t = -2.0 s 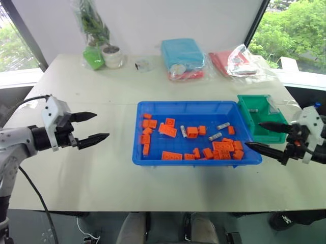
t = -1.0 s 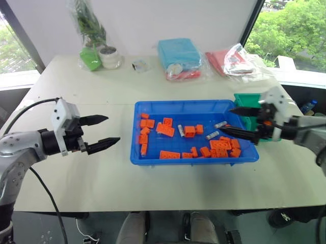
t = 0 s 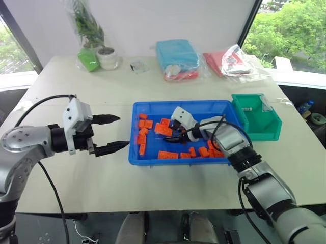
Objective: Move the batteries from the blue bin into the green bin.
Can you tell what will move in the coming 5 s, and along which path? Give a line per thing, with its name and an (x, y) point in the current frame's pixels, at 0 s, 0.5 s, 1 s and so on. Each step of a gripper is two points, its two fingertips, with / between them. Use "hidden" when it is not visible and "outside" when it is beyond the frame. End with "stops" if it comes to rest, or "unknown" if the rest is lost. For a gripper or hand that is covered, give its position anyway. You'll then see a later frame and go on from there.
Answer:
white battery: (157, 128) (157, 128) (156, 128) (156, 128) (156, 128) (185, 110) (213, 99) hidden hidden hidden hidden
long orange brick: (164, 130) (156, 144) (153, 148) stops
left gripper: (121, 118)/(130, 142) (120, 116)/(130, 139) (119, 113)/(129, 137) (118, 110)/(128, 134) (120, 113)/(130, 138) (123, 118)/(132, 142) (129, 119)/(136, 144) (132, 119)/(139, 144) (136, 119)/(143, 143) (135, 118)/(142, 143) (135, 114)/(143, 139)
right gripper: (169, 127)/(162, 139) (162, 136)/(158, 152) (157, 132)/(151, 148) (162, 129)/(151, 140) (157, 123)/(147, 133) (187, 109)/(182, 114) (210, 104)/(207, 107) (196, 111)/(190, 117) (181, 119)/(173, 128) (179, 124)/(171, 132) (182, 128)/(176, 135)

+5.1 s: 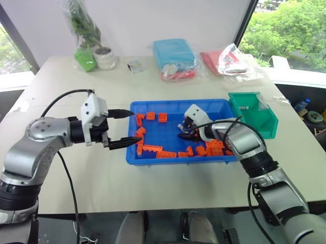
white battery: (182, 129) (209, 115) (243, 97) hidden hidden hidden hidden hidden hidden hidden hidden
white battery: hidden hidden (210, 135) (208, 134) (208, 134) (208, 134) (209, 125) (219, 112) (233, 117) (246, 122) (249, 122)
white battery: hidden hidden (216, 124) (214, 123) (214, 123) (215, 124) (215, 125) (215, 125) (214, 125) (213, 125) (210, 124)
green bin: (253, 115) (254, 116) (254, 116) (251, 114) (252, 114) (252, 115) (252, 115) (252, 115) (250, 115) (249, 115) (245, 113)
large orange block: hidden hidden (198, 138) (196, 138) (196, 138) (196, 138) (196, 140) (195, 141) (194, 141) (193, 141) (190, 141)
left gripper: (135, 113)/(143, 138) (136, 115)/(144, 140) (139, 117)/(146, 142) (141, 116)/(149, 141) (145, 114)/(151, 140) (142, 116)/(149, 141) (142, 113)/(149, 139) (142, 110)/(149, 135) (142, 109)/(150, 134) (143, 108)/(150, 134) (143, 106)/(151, 132)
right gripper: (182, 129)/(177, 135) (210, 116)/(206, 120) (243, 98)/(241, 101) (237, 106)/(234, 113) (214, 115)/(211, 129) (210, 124)/(209, 137) (210, 120)/(208, 128) (214, 110)/(212, 115) (215, 112)/(214, 120) (216, 114)/(215, 126) (214, 114)/(213, 128)

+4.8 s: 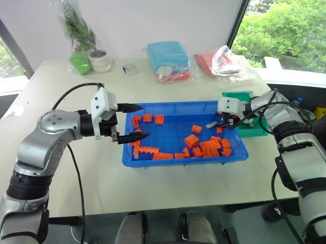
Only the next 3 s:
white battery: (211, 125) (207, 124) (207, 124) (206, 125) (210, 107) (240, 100) (243, 110)
small orange block: (197, 129) (193, 129) (192, 129) stops
left gripper: (143, 108)/(151, 133) (144, 104)/(151, 130) (144, 104)/(152, 129) (143, 104)/(151, 129) (143, 104)/(151, 129) (141, 105)/(148, 130) (133, 106)/(141, 130)
right gripper: (215, 113)/(214, 127) (211, 115)/(212, 129) (205, 121)/(205, 132) (203, 122)/(203, 130) (207, 104)/(205, 110) (240, 96)/(235, 101) (255, 102)/(242, 115)

